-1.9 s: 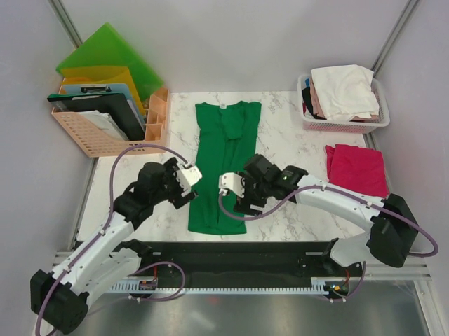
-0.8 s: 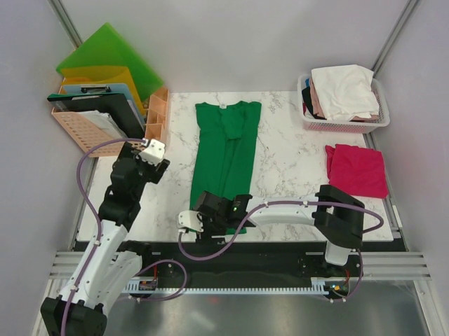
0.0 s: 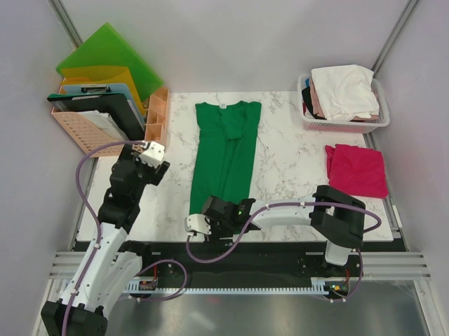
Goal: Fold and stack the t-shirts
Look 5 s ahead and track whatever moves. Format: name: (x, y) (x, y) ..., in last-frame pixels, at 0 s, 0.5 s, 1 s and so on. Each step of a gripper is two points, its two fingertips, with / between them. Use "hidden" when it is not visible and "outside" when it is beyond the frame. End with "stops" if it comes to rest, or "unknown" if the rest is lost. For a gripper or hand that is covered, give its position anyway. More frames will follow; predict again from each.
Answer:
green t-shirt: (224, 167) (224, 167) (224, 167) (224, 167) (224, 168) (225, 167) (226, 156) (226, 148) stops
robot's left gripper: (132, 152)/(157, 162) (134, 154)/(158, 165) (135, 155)/(159, 166) (136, 156)/(159, 167) (137, 156)/(160, 168) (138, 159)/(161, 171) (137, 160)/(161, 171) (139, 162)/(162, 174) (140, 165)/(163, 177) (143, 165)/(165, 178) (145, 167)/(166, 180)
robot's right gripper: (219, 242)/(216, 223) (218, 231)/(217, 212) (218, 231)/(217, 211) (218, 235)/(216, 212) (213, 227)/(213, 226) (220, 226)/(220, 226) (217, 186)/(217, 186) (218, 156)/(218, 156) (221, 156)/(223, 141) (225, 152)/(231, 132) (240, 142)/(240, 142)

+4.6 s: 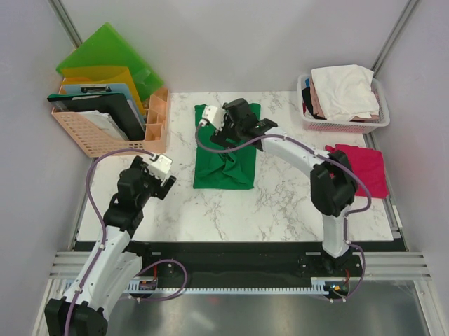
robot's left gripper: (144, 166)/(166, 179) (146, 168)/(167, 181) (149, 170)/(170, 184) (149, 170)/(169, 183) (148, 170)/(169, 183) (148, 170)/(169, 183) (177, 160)/(192, 178) (200, 154)/(213, 171) (207, 145)/(220, 158) (210, 154)/(224, 169) (221, 169)/(221, 169)
robot's right gripper: (226, 140)/(234, 119) (246, 169)/(246, 169) (238, 184)/(238, 184) (218, 180)/(218, 180) (238, 162)/(238, 162) (258, 145)/(258, 145) (258, 171)/(273, 154) (277, 160)/(295, 147) stops

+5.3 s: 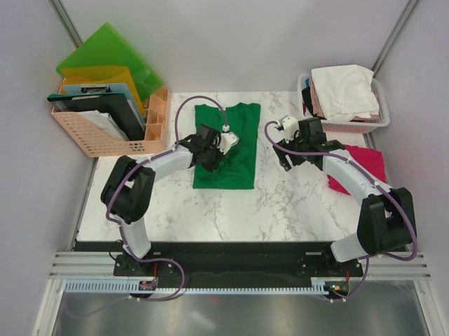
robot's left gripper: (217, 166)/(217, 166) (200, 148)/(200, 148) (184, 130)/(197, 140) (183, 149)/(196, 160) (146, 143)/(163, 152) (146, 149)/(163, 157) (147, 153)/(164, 162) (148, 156)/(165, 165) (148, 157)/(164, 166) stops
robot's right gripper: (281, 163)/(296, 153) (281, 166)/(295, 155) (279, 167)/(295, 155) (253, 157)/(264, 149) (233, 158)/(240, 155) (226, 152)/(233, 148) (233, 151)/(241, 147) (231, 145)/(239, 141) (233, 146)/(233, 146) (242, 135)/(243, 135) (246, 149)/(255, 144)

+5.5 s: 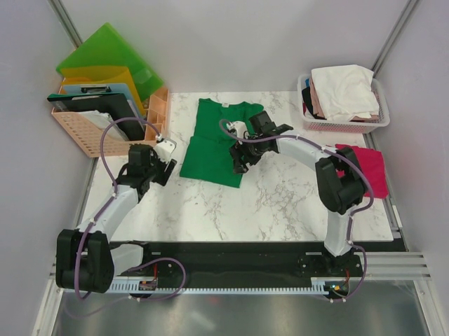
green t-shirt: (222, 144) (222, 144) (222, 144) (222, 144) (222, 144) (222, 144) (222, 144) (224, 147) (230, 158) (239, 174) (240, 174)
robot's left gripper: (153, 164)/(168, 172) (153, 168)/(168, 177) (154, 169)/(169, 178) (155, 170)/(170, 179) (155, 171)/(170, 180) (152, 164)/(168, 173) (149, 168)/(165, 177) (145, 168)/(166, 179) stops
robot's right gripper: (235, 172)/(244, 162) (227, 164)/(238, 154) (231, 166)/(242, 154) (224, 160)/(234, 141) (221, 170)/(232, 153) (229, 172)/(240, 154) (213, 165)/(224, 148) (214, 178)/(225, 162) (227, 193)/(236, 176) (240, 210)/(248, 191) (244, 118)/(266, 91)

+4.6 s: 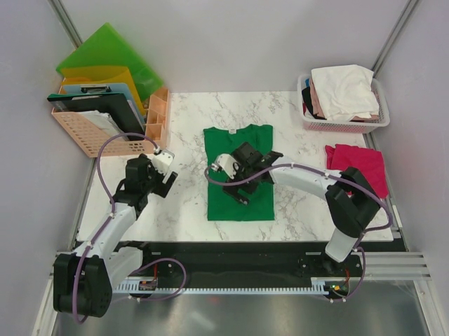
robot's left gripper: (147, 170)/(167, 182) (144, 168)/(165, 180) (112, 142)/(141, 146) (147, 169)/(166, 182) (163, 192)/(176, 213) (192, 185)/(202, 199) (179, 183)/(193, 197) (155, 168)/(174, 181) (151, 169)/(170, 181) (151, 171)/(170, 183) (150, 173)/(169, 186)
robot's right gripper: (238, 201)/(246, 181) (280, 113)/(308, 89) (310, 135)/(337, 129) (304, 152)/(326, 142) (295, 188)/(308, 173) (274, 205)/(281, 198) (266, 219)/(269, 199) (240, 225)/(239, 204) (232, 225)/(232, 205) (231, 219)/(231, 215) (233, 223)/(233, 223)

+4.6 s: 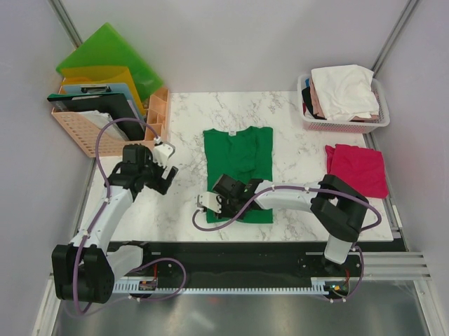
green t-shirt: (239, 176) (237, 177) (235, 176) (236, 166) (235, 163) (235, 162) (235, 162) (235, 162) (237, 161) (241, 158) (246, 154)
robot's left gripper: (151, 171)/(170, 183) (150, 173)/(169, 186) (150, 175)/(169, 187) (150, 175)/(169, 188) (150, 176)/(169, 188) (152, 185)/(170, 198) stops
robot's right gripper: (231, 218)/(231, 215) (233, 223)/(233, 223) (224, 196)/(224, 196) (230, 158)/(230, 158) (231, 156)/(229, 147) (235, 160)/(235, 140) (245, 150)/(245, 150) (230, 175)/(230, 175) (238, 153)/(238, 153) (267, 105)/(267, 105) (244, 127)/(256, 115)

